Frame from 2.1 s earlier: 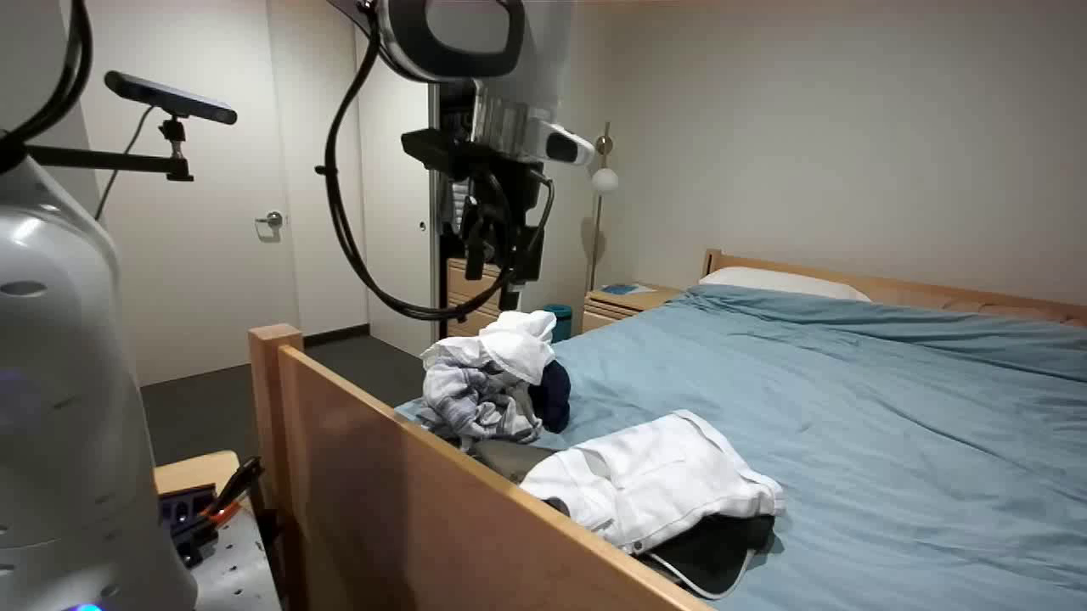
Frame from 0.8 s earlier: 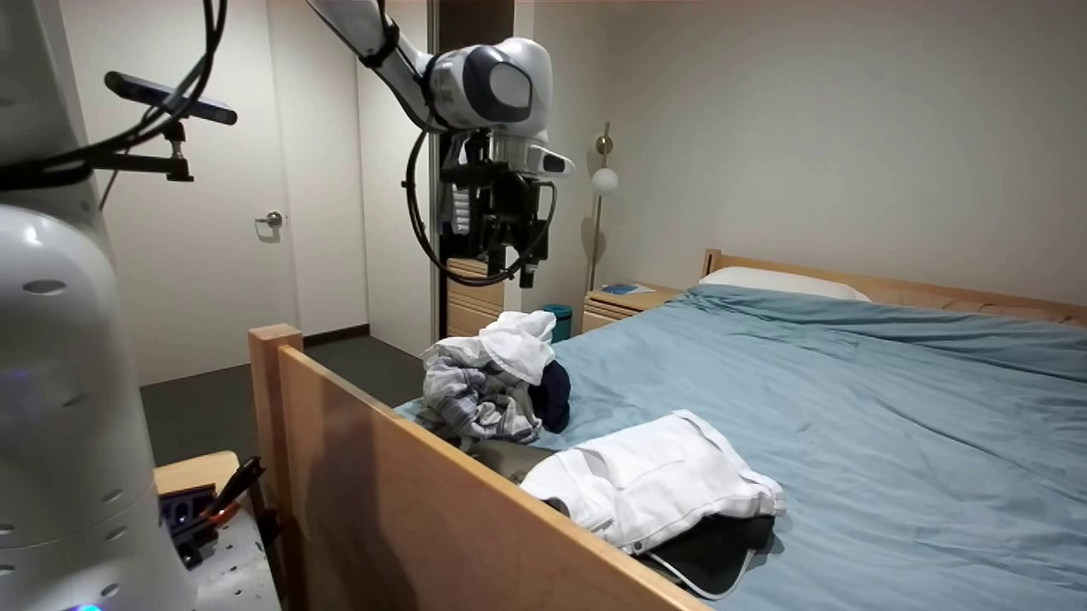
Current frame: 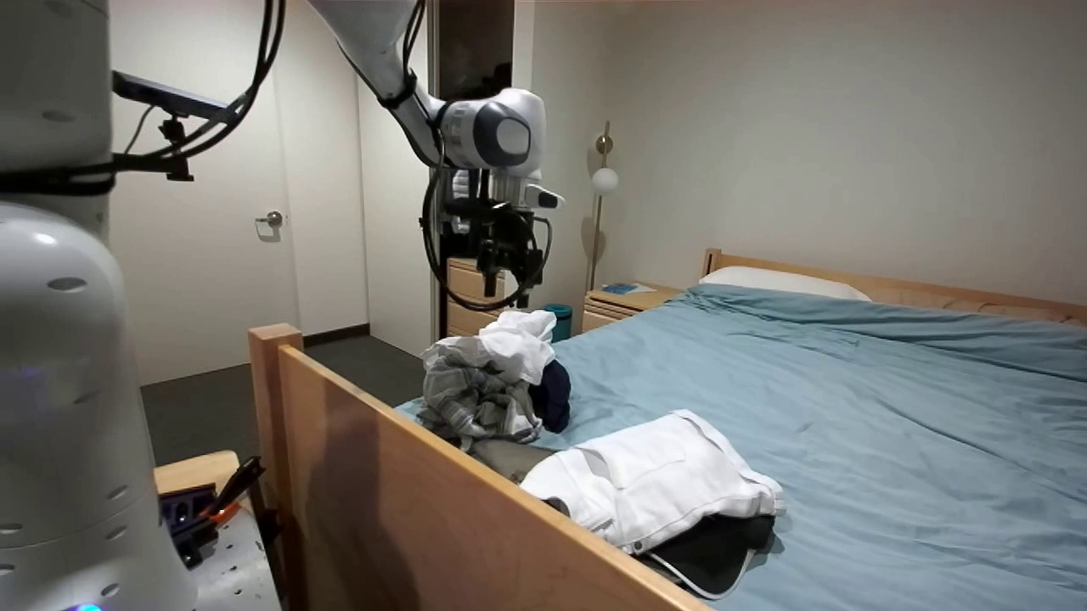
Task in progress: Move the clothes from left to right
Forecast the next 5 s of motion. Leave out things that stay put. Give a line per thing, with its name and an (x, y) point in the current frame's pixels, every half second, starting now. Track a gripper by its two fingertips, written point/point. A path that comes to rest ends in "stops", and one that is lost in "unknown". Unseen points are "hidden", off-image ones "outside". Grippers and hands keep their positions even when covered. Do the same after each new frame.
white shirt: (501, 348) (501, 348) (501, 349) (501, 349) (501, 351) (502, 353) (505, 353) (516, 350) (530, 346) (539, 357) (547, 377)
gripper: (521, 307)/(492, 297) (509, 315)/(480, 305) (524, 329)/(493, 326) (522, 335)/(489, 331) (524, 344)/(489, 340) (522, 348)/(494, 346) (516, 349)/(505, 348) (521, 338)/(516, 337) (545, 314)/(540, 314) (562, 304)/(558, 304) (558, 327)/(555, 327)

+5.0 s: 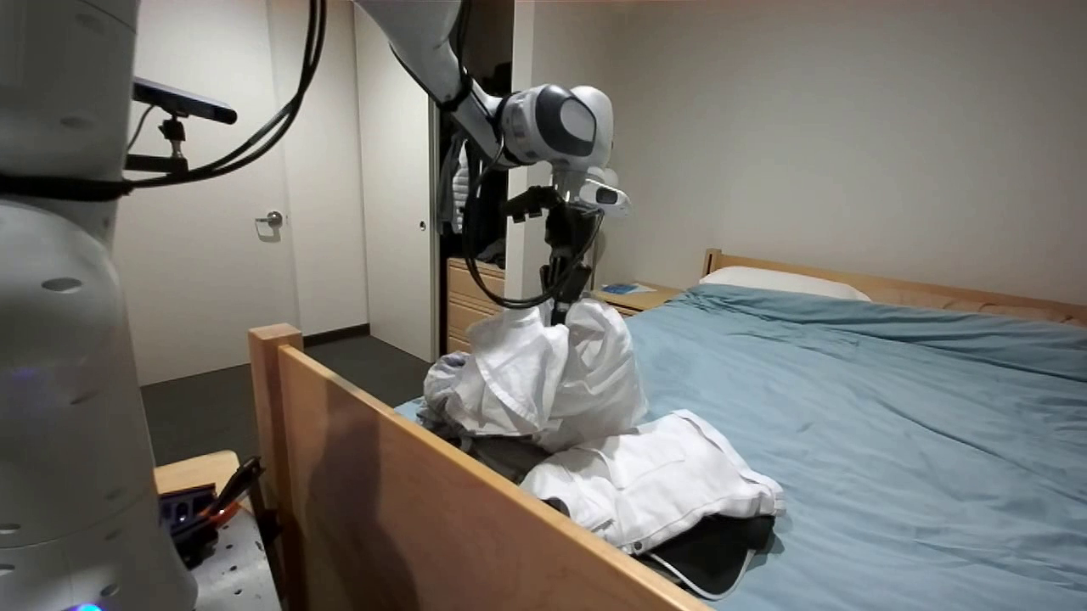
white shirt: (547, 377) (556, 369) (589, 322) (578, 307) (567, 343) (591, 361) (605, 361) (615, 389) (626, 422) (636, 416) (638, 436)
gripper: (558, 327)/(555, 327) (578, 318)/(577, 318) (594, 264)/(594, 264) (580, 233)/(582, 233) (564, 276)/(566, 276) (590, 292)/(591, 291) (594, 284)/(595, 283) (628, 318)/(631, 317) (633, 356)/(637, 356) (651, 346)/(656, 346) (672, 376)/(678, 377)

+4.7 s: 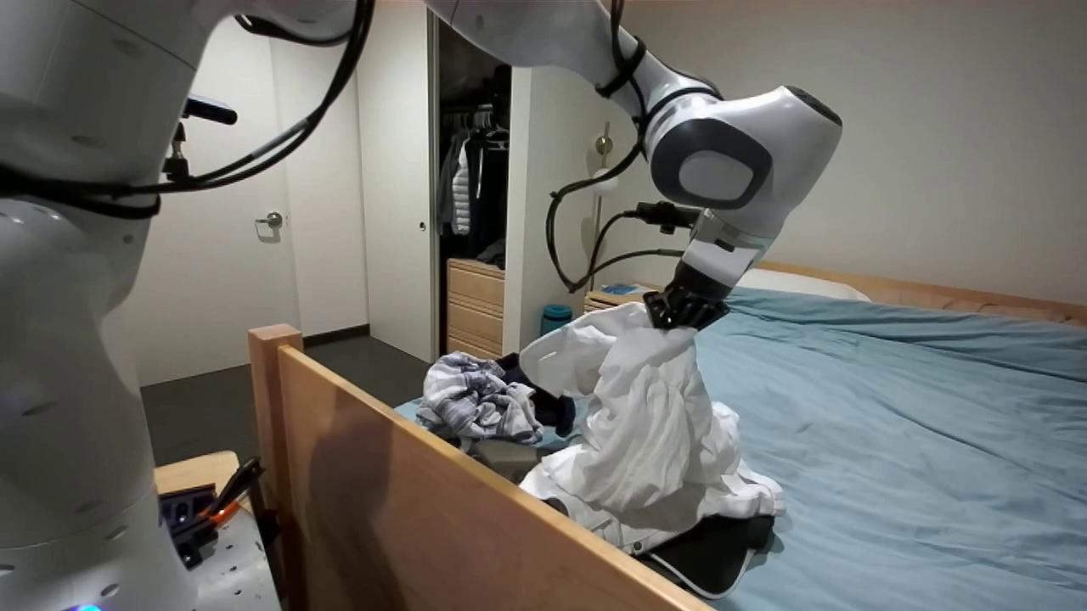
white shirt: (640, 412) (636, 454) (628, 472) (631, 476) (635, 475) (647, 473) stops
gripper: (657, 348)/(662, 348) (684, 412)/(691, 414) (667, 454)/(674, 457) (683, 489)/(689, 494) (684, 480)/(720, 498) (726, 418)/(805, 420) (669, 334)/(730, 316) (596, 307)/(645, 289) (568, 314)/(614, 298) (511, 322)/(550, 310) (498, 327)/(537, 318)

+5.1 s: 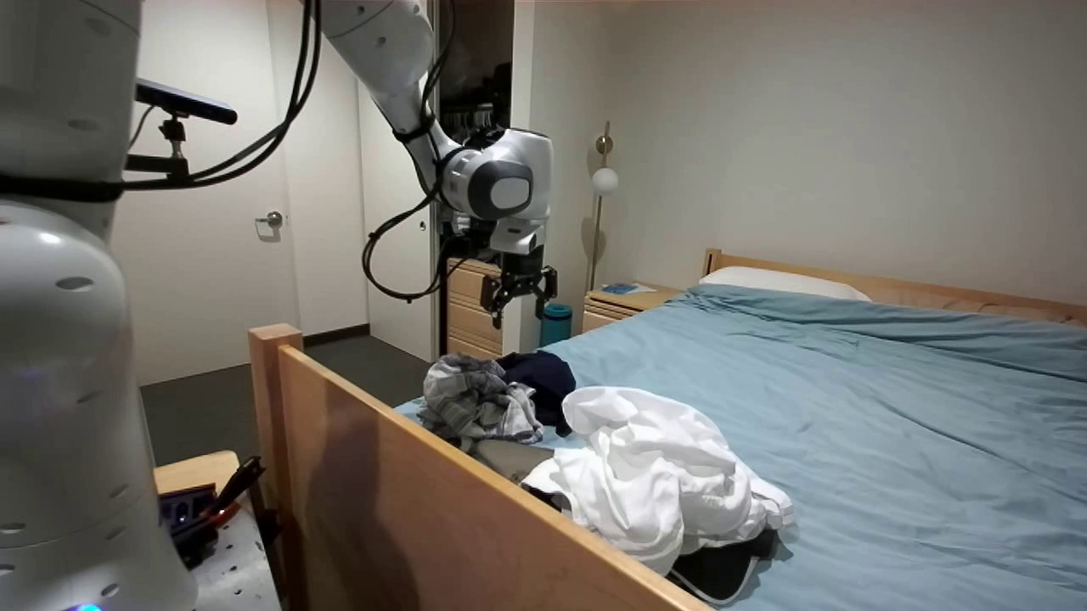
grey plaid shirt: (477, 401) (477, 401) (477, 401) (477, 404) (475, 410) (466, 404) (467, 404) (474, 397) (504, 381) (516, 357) (518, 346)
gripper: (499, 326)/(538, 318) (475, 345)/(519, 344) (444, 356)/(490, 360) (451, 371)/(495, 378) (461, 402)/(501, 412) (454, 396)/(482, 403) (466, 401)/(478, 402) (484, 392)/(488, 391) (530, 373)/(532, 373) (547, 330)/(549, 329) (541, 326)/(543, 326)

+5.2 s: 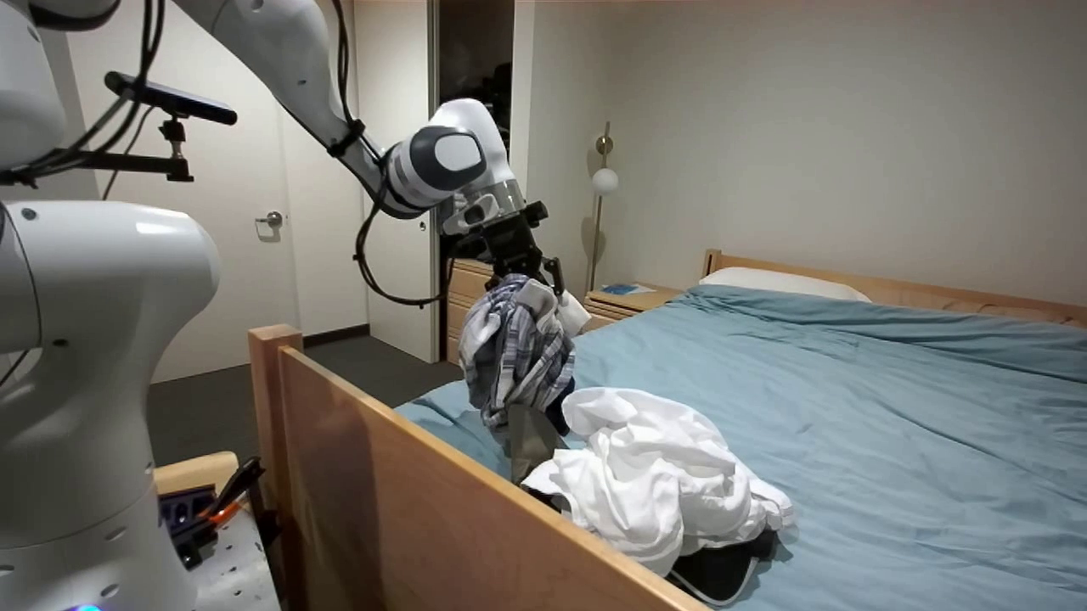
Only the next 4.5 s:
grey plaid shirt: (518, 345) (523, 316) (528, 292) (568, 288) (632, 280) (652, 309) (656, 365) (651, 411) (646, 431) (643, 429)
gripper: (540, 321)/(542, 321) (541, 262)/(543, 262) (542, 252)/(545, 252) (585, 246)/(588, 246) (651, 238)/(653, 238) (683, 264)/(685, 265) (692, 350)/(694, 352) (693, 431)/(694, 432) (658, 460)/(662, 469) (679, 420)/(696, 455)

